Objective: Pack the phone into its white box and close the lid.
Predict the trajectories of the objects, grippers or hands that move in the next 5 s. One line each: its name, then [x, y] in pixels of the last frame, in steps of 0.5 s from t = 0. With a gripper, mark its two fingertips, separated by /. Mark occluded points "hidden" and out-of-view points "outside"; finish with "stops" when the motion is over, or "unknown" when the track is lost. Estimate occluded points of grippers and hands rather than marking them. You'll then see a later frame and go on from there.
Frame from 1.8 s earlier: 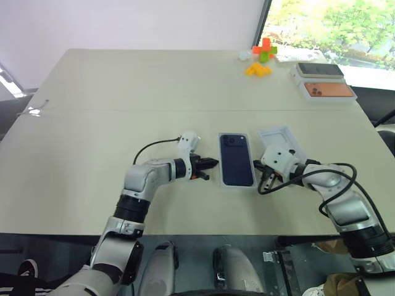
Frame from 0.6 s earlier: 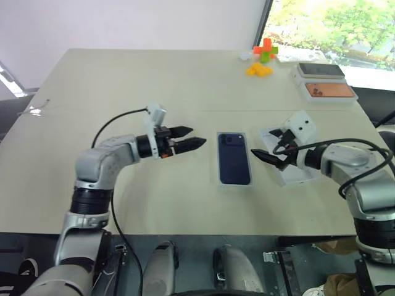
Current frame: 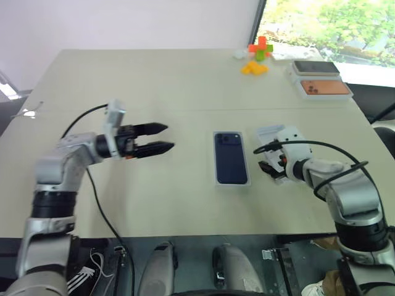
white box lid with phone picture: [283, 153] [283, 152] [272, 131] [226, 102] [221, 113] [213, 108] [202, 108] [201, 123] [200, 138] [201, 147] [203, 147]
left gripper: [168, 126]/[175, 144] [164, 128]/[170, 150] [163, 127]/[170, 149] [160, 121]/[167, 141] [159, 123]/[167, 142] [159, 123]/[167, 142] [161, 124]/[168, 142] [168, 131]/[173, 142] [175, 137]/[178, 142] [187, 144]/[188, 146] [194, 147]/[195, 148]
right gripper: [259, 163]/[275, 153] [264, 165]/[267, 162] [254, 146]/[257, 144] [218, 101]/[221, 102] [216, 107]/[219, 109] [209, 100]/[212, 103] [199, 101]/[202, 104] [199, 116]/[201, 118] [198, 130]/[200, 132] [198, 139]/[200, 141] [199, 137]/[203, 141]

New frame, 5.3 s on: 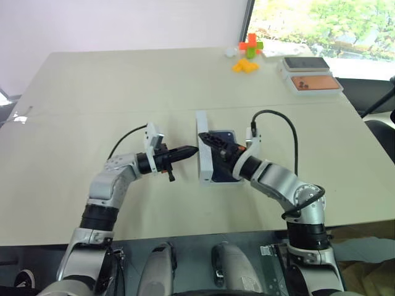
white box lid with phone picture: [204, 147] [205, 147] [210, 148] [215, 149] [218, 151] [221, 153] [223, 155] [225, 155] [225, 155] [223, 154] [226, 153]
left gripper: [197, 148]/[199, 149] [197, 149]/[198, 150] [203, 149]/[205, 150] [210, 149]/[211, 150] [207, 149]/[208, 150] [199, 150]/[200, 151] [191, 150]/[193, 152] [201, 157]/[202, 158] [205, 161]/[206, 162] stops
right gripper: [199, 134]/[204, 141] [212, 128]/[218, 137] [224, 146]/[231, 136] [235, 163]/[244, 135] [239, 161]/[245, 140] [242, 155]/[246, 144] [246, 150]/[247, 148] [245, 153]/[246, 152] stops

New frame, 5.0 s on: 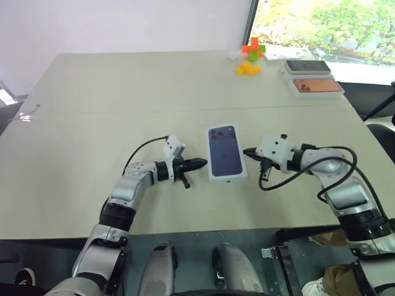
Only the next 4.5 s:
left gripper: [206, 160]/[207, 162] [210, 157]/[212, 158] [209, 159]/[210, 160] [213, 150]/[214, 152] [222, 144]/[223, 146] [221, 157]/[222, 158] [217, 149]/[218, 151] [208, 140]/[210, 143] [165, 140]/[173, 153] [131, 142]/[145, 158]
right gripper: [243, 152]/[244, 150] [247, 152]/[248, 150] [245, 155]/[247, 154] [242, 151]/[243, 150] [235, 151]/[236, 149] [230, 161]/[232, 160] [234, 151]/[235, 150] [236, 143]/[237, 141] [244, 157]/[253, 140] [263, 169]/[276, 144]

